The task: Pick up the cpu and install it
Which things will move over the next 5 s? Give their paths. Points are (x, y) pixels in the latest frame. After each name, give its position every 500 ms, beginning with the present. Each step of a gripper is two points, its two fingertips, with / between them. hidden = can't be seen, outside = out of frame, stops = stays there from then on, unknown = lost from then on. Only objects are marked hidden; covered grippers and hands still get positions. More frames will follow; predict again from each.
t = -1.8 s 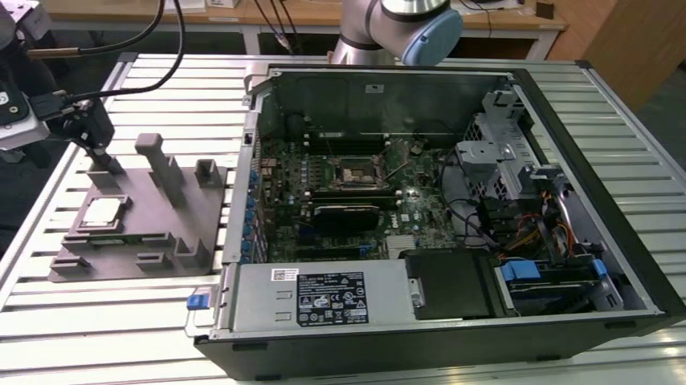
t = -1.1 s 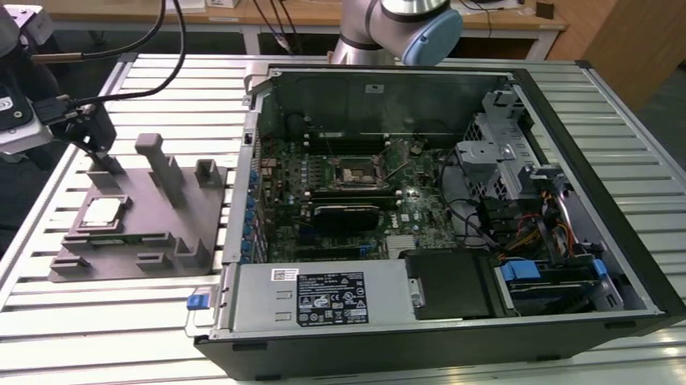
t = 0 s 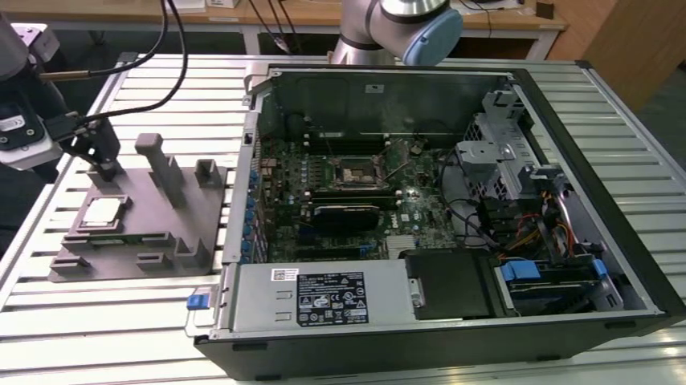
gripper: (116, 184)/(66, 186) (115, 187)/(66, 188) (116, 189)/(67, 190) (119, 192)/(70, 194) (121, 196)/(73, 197) (123, 198)/(75, 200) (125, 202)/(78, 203) (127, 205)/(81, 207) (127, 207)/(82, 209) (128, 209)/(83, 210) (130, 212)/(85, 213)

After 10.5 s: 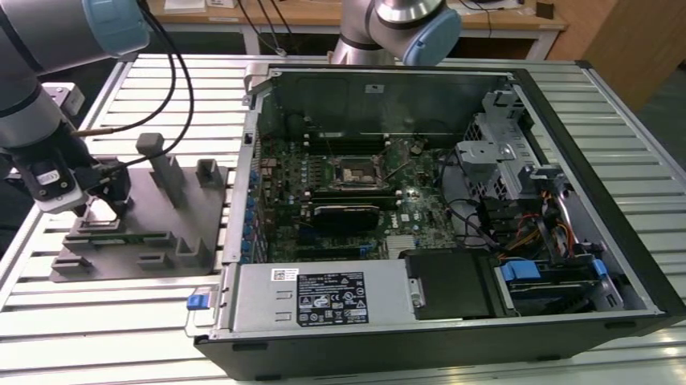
silver square CPU: (103, 212) (102, 211) (102, 210) (101, 209) (101, 209) (99, 208) (98, 206) (97, 205) stops

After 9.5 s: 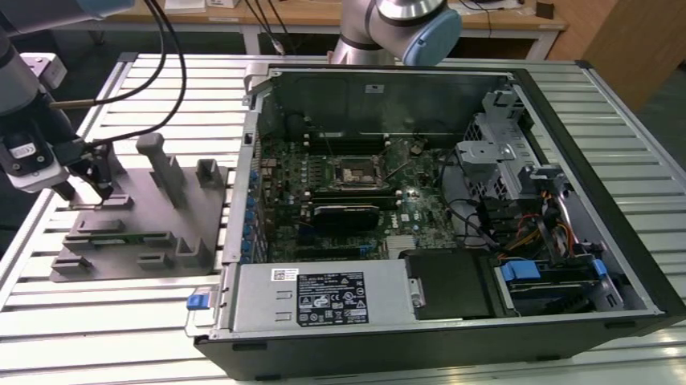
silver square CPU: (87, 192) (86, 192) (85, 191) (84, 191) (83, 190) (82, 188) (81, 187) (79, 185) (77, 184) stops
gripper: (112, 200)/(81, 201) (112, 199)/(81, 200) (111, 199)/(80, 200) (111, 198)/(79, 199) (110, 197)/(78, 198) (109, 196)/(77, 197) (107, 194)/(76, 195) (106, 192)/(74, 193) (104, 191)/(72, 191) stops

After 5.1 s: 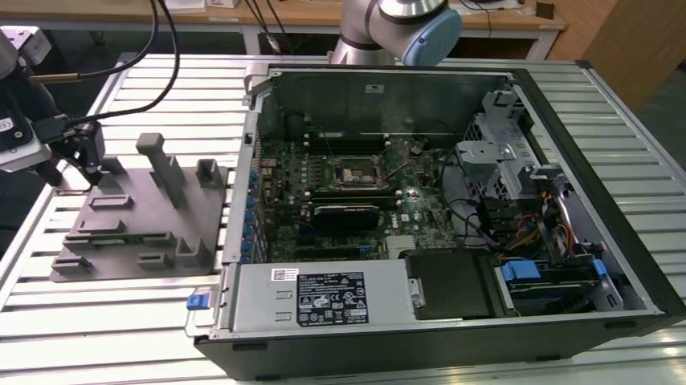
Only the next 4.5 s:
silver square CPU: (75, 180) (74, 178) (72, 177) (71, 176) (70, 174) (69, 173) (68, 171) (66, 170) stops
gripper: (101, 187)/(69, 188) (100, 185)/(68, 186) (99, 184)/(66, 185) (98, 182)/(65, 183) (97, 181)/(64, 182) (96, 180)/(62, 181) (95, 179)/(61, 179) stops

